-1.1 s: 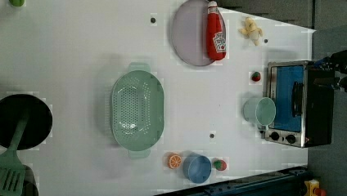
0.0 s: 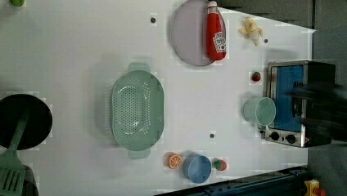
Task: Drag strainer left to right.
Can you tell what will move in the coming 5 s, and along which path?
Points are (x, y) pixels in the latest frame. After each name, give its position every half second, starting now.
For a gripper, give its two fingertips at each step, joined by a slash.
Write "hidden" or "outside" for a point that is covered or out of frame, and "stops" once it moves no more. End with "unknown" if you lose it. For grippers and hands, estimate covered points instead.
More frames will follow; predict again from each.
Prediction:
green oval strainer: (138, 110) (138, 110) (143, 107) (148, 105) (153, 102) (170, 107) (198, 102) (221, 100) (233, 104) (236, 104) (236, 104)
black robot gripper: (286, 93)/(300, 121) (167, 116)/(183, 142) (163, 108)/(174, 134) (159, 100)/(166, 125) (155, 92)/(157, 116) (174, 96)/(176, 121) (198, 92)/(199, 116) (221, 91)/(222, 113) (235, 95)/(235, 115) (239, 93)/(241, 115) (259, 94)/(270, 116)

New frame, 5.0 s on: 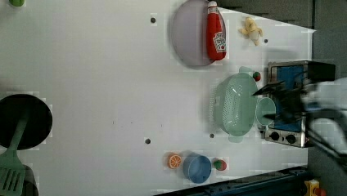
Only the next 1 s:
black robot gripper: (252, 95)/(264, 116) (335, 87)/(340, 113) (338, 102)/(345, 126)

